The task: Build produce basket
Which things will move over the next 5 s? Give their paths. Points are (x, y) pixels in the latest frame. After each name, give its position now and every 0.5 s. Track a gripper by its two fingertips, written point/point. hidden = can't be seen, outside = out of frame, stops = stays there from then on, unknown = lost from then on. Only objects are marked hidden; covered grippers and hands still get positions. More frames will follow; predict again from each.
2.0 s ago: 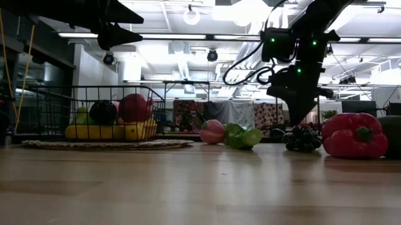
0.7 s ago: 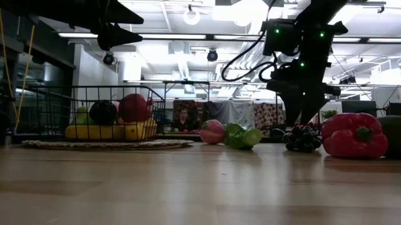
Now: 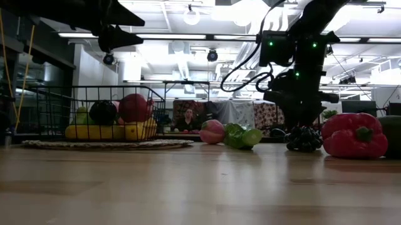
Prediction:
robot's right gripper: (292, 135)/(302, 133) (297, 135)/(301, 134) (298, 133)/(298, 133) (298, 108)/(298, 108) (318, 114)/(321, 113) (327, 128)/(339, 123) (313, 122)/(325, 125) (314, 127)/(326, 132) (309, 132)/(321, 137) (312, 138)/(324, 142) (324, 121)/(332, 122)

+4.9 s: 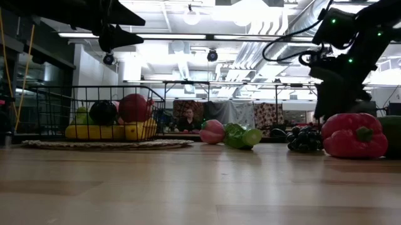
bunch of dark grapes: (305, 139) (305, 139) (305, 139) (304, 139) (304, 139) (283, 110) (263, 80) (242, 67) (249, 66) (241, 64) (211, 62)
robot's right gripper: (317, 119)/(326, 122) (323, 125)/(329, 124) (330, 142)/(333, 139) (319, 145)/(316, 139) (317, 143)/(315, 140) (311, 134)/(311, 134) (258, 69)/(258, 69) (252, 53)/(252, 53) (252, 53)/(252, 53) (246, 57)/(246, 57) (212, 51)/(212, 51)

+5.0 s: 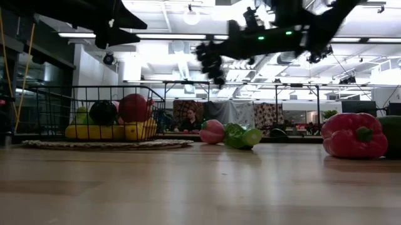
bunch of dark grapes: (211, 62) (165, 64) (153, 64) (154, 69) (154, 69) (153, 66) (147, 68) (148, 81) (149, 95) (147, 105) (145, 114)
robot's left gripper: (140, 39)/(147, 28) (141, 12)/outside (135, 2)/outside (135, 1)/outside (135, 1)/outside (135, 2)/outside (140, 6)/outside (140, 12)/outside stops
robot's right gripper: (212, 51)/(212, 51) (168, 50)/(168, 50) (157, 50)/(158, 50) (161, 57)/(161, 57) (158, 56)/(158, 56) (158, 52)/(158, 52) (150, 54)/(150, 54) (151, 71)/(151, 71) (153, 84)/(153, 84) (160, 81)/(161, 83) (187, 79)/(190, 82)

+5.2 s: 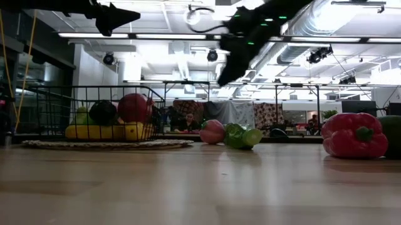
robot's left gripper: (140, 15)/outside (140, 18)/outside (146, 28)/(144, 13) (148, 25)/(146, 9) (148, 24)/(147, 8) (147, 26)/(147, 10) (147, 31)/(146, 15) stops
robot's right gripper: (217, 83)/(219, 86) (248, 39)/(248, 46) (251, 36)/(251, 44) (250, 40)/(251, 48) (226, 84)/(233, 89) (207, 109)/(214, 109) (211, 122)/(217, 120) (213, 128)/(221, 126) (217, 129)/(220, 128) (215, 121)/(216, 121) (197, 104)/(197, 104)

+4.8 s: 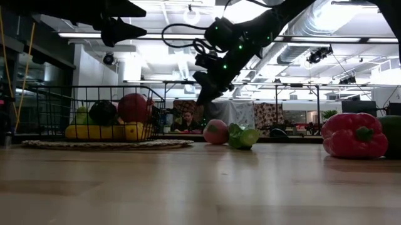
pink peach: (216, 132) (211, 132) (214, 132) (214, 132) (214, 132) (215, 131) (214, 124) (216, 95) (218, 66) (215, 51) (208, 41)
green lettuce: (242, 137) (242, 137) (242, 137) (242, 137) (242, 137) (242, 137) (242, 137) (254, 137) (265, 138) (269, 138) (269, 138)
robot's left gripper: (146, 32)/(146, 16) (146, 33)/(146, 16) (146, 34)/(146, 17) (146, 34)/(146, 17) (146, 34)/(146, 17) (146, 34)/(146, 17) (146, 34)/(146, 18) (147, 31)/(146, 15) (152, 33)/(152, 18) (163, 35)/(162, 24) (177, 39)/(177, 26)
robot's right gripper: (198, 106)/(198, 106) (198, 99)/(199, 99) (211, 95)/(218, 94) (213, 105)/(221, 106) (211, 125)/(218, 125) (212, 140)/(218, 139) (211, 131)/(215, 131) (220, 102)/(223, 105) (211, 55)/(214, 66) (209, 52)/(211, 63) (197, 40)/(197, 53)

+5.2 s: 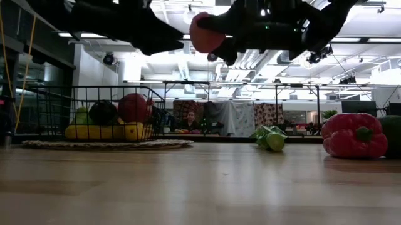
pink peach: (207, 32) (208, 29) (204, 27) (198, 27) (191, 27) (189, 27) (189, 28) (188, 28) (182, 31) (173, 35) (156, 33)
robot's left gripper: (183, 45)/(183, 37) (187, 41)/(196, 48) (189, 35)/(202, 41) (192, 35)/(208, 36) (192, 36)/(208, 41) (193, 37)/(206, 41) (192, 38)/(205, 42) (191, 38)/(204, 42) (187, 39)/(201, 45) (179, 38)/(192, 49) (174, 46)/(179, 49)
robot's right gripper: (197, 27)/(196, 44) (196, 18)/(197, 41) (197, 16)/(202, 38) (189, 16)/(192, 40) (174, 18)/(177, 43) (173, 17)/(178, 45) (173, 18)/(178, 46) (173, 17)/(177, 44) (172, 14)/(178, 46) (180, 7)/(183, 38) outside/(233, 18)

